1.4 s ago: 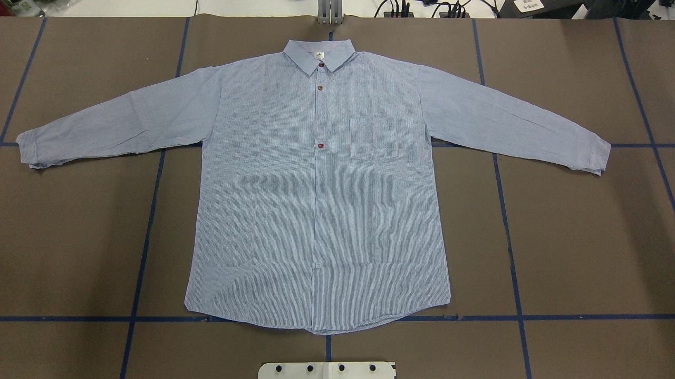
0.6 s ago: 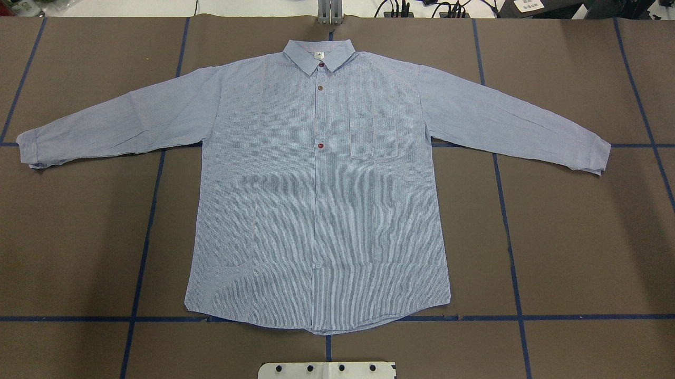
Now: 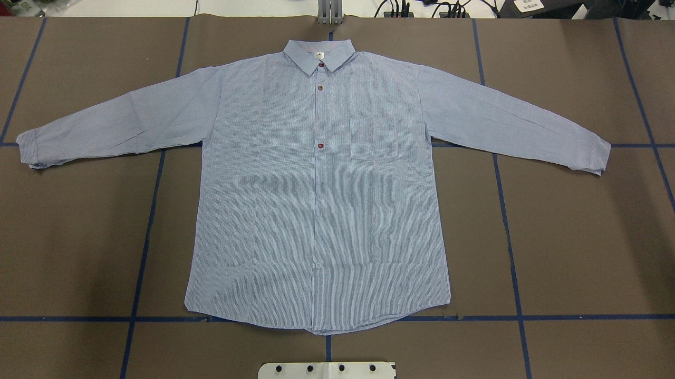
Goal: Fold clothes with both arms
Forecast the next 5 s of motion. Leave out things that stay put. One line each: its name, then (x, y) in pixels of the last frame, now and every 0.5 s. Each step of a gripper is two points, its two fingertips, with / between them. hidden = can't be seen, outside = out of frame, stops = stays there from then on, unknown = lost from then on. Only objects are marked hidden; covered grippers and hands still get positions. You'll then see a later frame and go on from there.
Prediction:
robot's right gripper: outside outside (641, 106)/outside (610, 119)/(641, 126) (594, 139)/(623, 145) (587, 156)/(615, 161) (588, 163)/(612, 166) (587, 164)/(609, 167) (592, 165)/(599, 166) (587, 154)/(588, 154) (537, 108)/(537, 108)

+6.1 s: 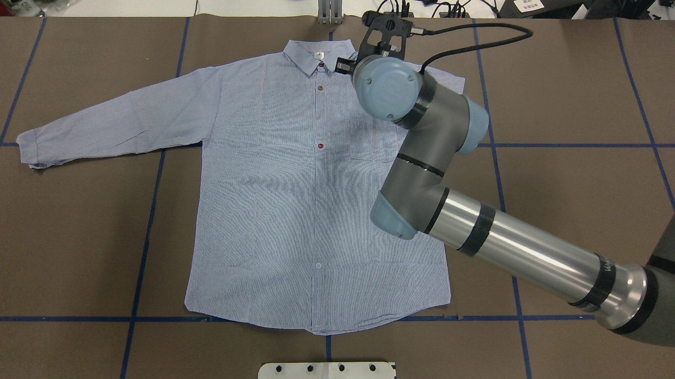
robot's left gripper: outside outside outside outside outside outside outside outside outside/(18, 140) (9, 154)/(38, 156) (21, 160)/(47, 161)
robot's right gripper: (361, 70)/(361, 70) (303, 87)/(303, 87) (269, 87)/(270, 87) (246, 102)/(249, 103) (217, 98)/(247, 102) (269, 72)/(310, 79) (375, 59)/(418, 63) (498, 66)/(543, 65) (557, 79)/(603, 78) (563, 80)/(609, 79) (562, 79)/(608, 78)

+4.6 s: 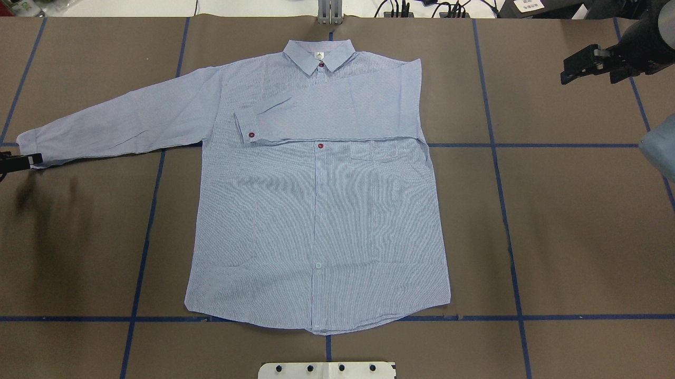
light blue striped shirt: (291, 183) (291, 183) (291, 183) (292, 183) (292, 183) (294, 183) (297, 183) (305, 185) (312, 187) (315, 189) (317, 190)
robot's left gripper: (13, 155)/(41, 158) (21, 160)/(47, 161) (25, 160)/(46, 161) (28, 159)/(44, 160) (38, 156)/(39, 156) (37, 142)/(37, 142) (69, 98)/(69, 98) (169, 76)/(169, 76) (267, 85)/(267, 85) (314, 97)/(314, 97) (337, 114)/(337, 114)

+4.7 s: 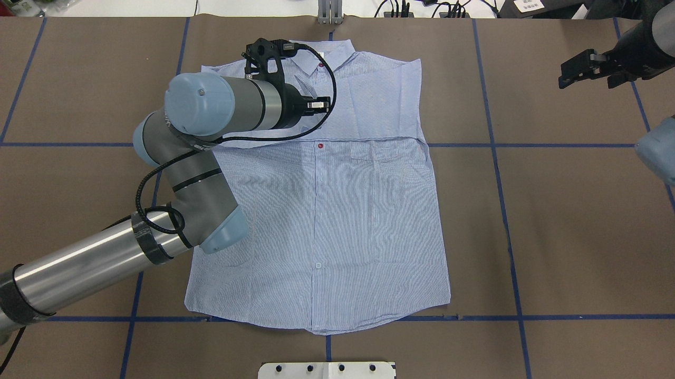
robot's left gripper: (326, 106)/(326, 106) (347, 118)/(347, 118) (362, 129)/(363, 129) (376, 139)/(392, 139) (341, 143)/(379, 148) (272, 144)/(311, 158) (205, 167)/(244, 183) (125, 196)/(166, 207) (138, 246)/(178, 244) (160, 270)/(196, 266) (182, 279)/(203, 277)
robot's right gripper: (561, 84)/(607, 83) (561, 85)/(607, 84) (561, 85)/(607, 84) (561, 86)/(607, 85) (546, 89)/(591, 91) (494, 113)/(538, 122) (460, 184)/(505, 195) (449, 237)/(495, 247) stops

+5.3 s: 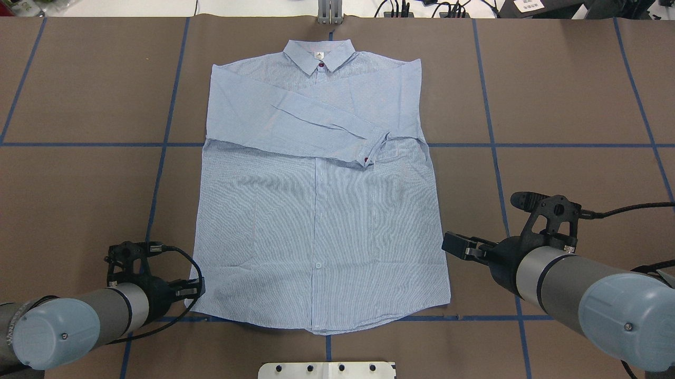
robot's left gripper: (183, 283)/(204, 281) (184, 289)/(204, 288) (185, 294)/(204, 293) (187, 296)/(202, 295) (193, 295)/(194, 295) (198, 294)/(198, 294) (201, 293)/(201, 293) (201, 290)/(201, 290) stops
robot's right gripper: (448, 238)/(493, 247) (449, 238)/(494, 247) (449, 238)/(494, 248) (449, 238)/(494, 248) (449, 238)/(495, 248) (453, 241)/(497, 252) (446, 259)/(485, 271) (445, 283)/(476, 293) (439, 294)/(463, 300) (435, 296)/(452, 301) (438, 297)/(450, 300)

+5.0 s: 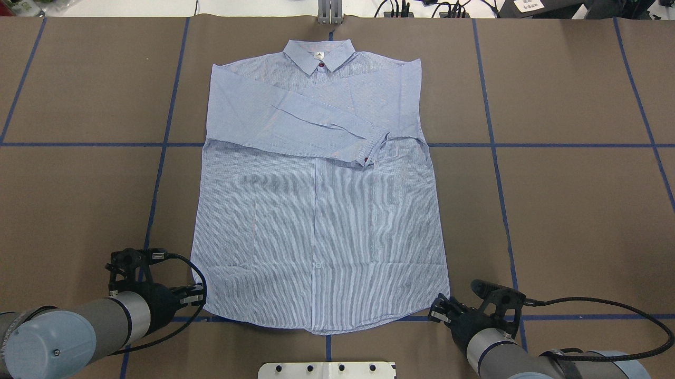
light blue striped shirt: (319, 192) (319, 192) (319, 192) (319, 192) (321, 196) (323, 233) (324, 236) (324, 194) (330, 186) (330, 178) (322, 171)
robot's left gripper: (202, 287)/(202, 287) (202, 287)/(203, 287) (203, 287)/(203, 287) (204, 288)/(204, 288) (209, 292)/(209, 292) (182, 324)/(182, 324) (173, 288)/(173, 288) (186, 210)/(186, 210) (218, 164)/(218, 163) (210, 125)/(211, 125) (200, 115)/(201, 115)
robot's right gripper: (437, 297)/(450, 300) (442, 298)/(448, 299) (442, 299)/(449, 300) (443, 299)/(443, 299) (446, 283)/(447, 283) (491, 312)/(491, 312) (493, 283)/(494, 283) (475, 214)/(475, 215) (465, 160)/(465, 160) (461, 123)/(461, 123) (438, 111)/(439, 112)

